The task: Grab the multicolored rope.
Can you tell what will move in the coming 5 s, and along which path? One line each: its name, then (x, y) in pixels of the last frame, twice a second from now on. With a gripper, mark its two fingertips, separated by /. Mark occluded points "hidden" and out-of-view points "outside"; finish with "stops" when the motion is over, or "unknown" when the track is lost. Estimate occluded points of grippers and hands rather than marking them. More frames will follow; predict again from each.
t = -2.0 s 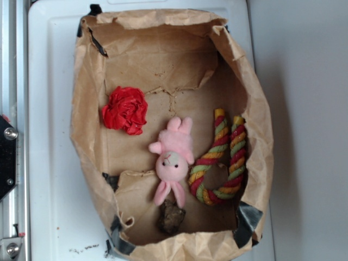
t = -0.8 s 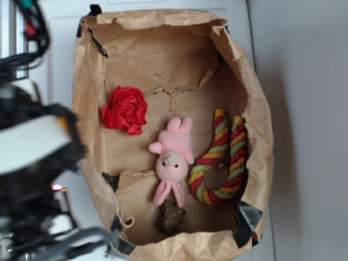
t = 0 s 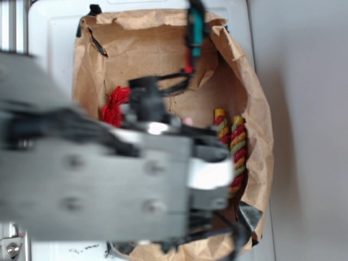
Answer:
black robot gripper: (152, 122)/(166, 215) (170, 123)/(180, 215) (162, 124)/(170, 215) (177, 126)/(180, 213) (192, 122)/(184, 206) (194, 122)/(178, 204) (189, 122)/(167, 202) (176, 125)/(151, 202) (184, 140)/(158, 214) (191, 155)/(164, 226) (204, 160)/(182, 227)

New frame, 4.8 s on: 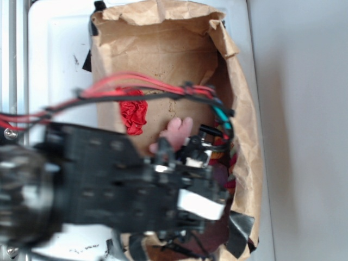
multicolored twisted rope: (220, 162) (211, 158) (210, 157) (211, 157) stops
black robot gripper: (201, 159)/(175, 228) (209, 162)/(191, 226) (219, 162)/(206, 224) (221, 164)/(209, 224) (222, 167)/(210, 222) (220, 167)/(209, 221) (218, 161)/(207, 222) (221, 157)/(210, 223) (223, 158)/(214, 221) (223, 171)/(218, 209) (222, 181)/(219, 200)

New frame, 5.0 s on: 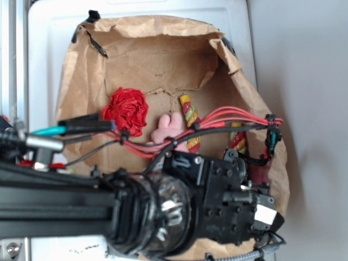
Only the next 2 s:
multicolored twisted rope: (214, 157) (215, 154) (212, 143) (203, 129) (189, 90)
black robot gripper: (222, 181)/(219, 200) (223, 177)/(219, 195) (219, 169)/(214, 187) (210, 158)/(204, 177) (200, 125)/(195, 147)

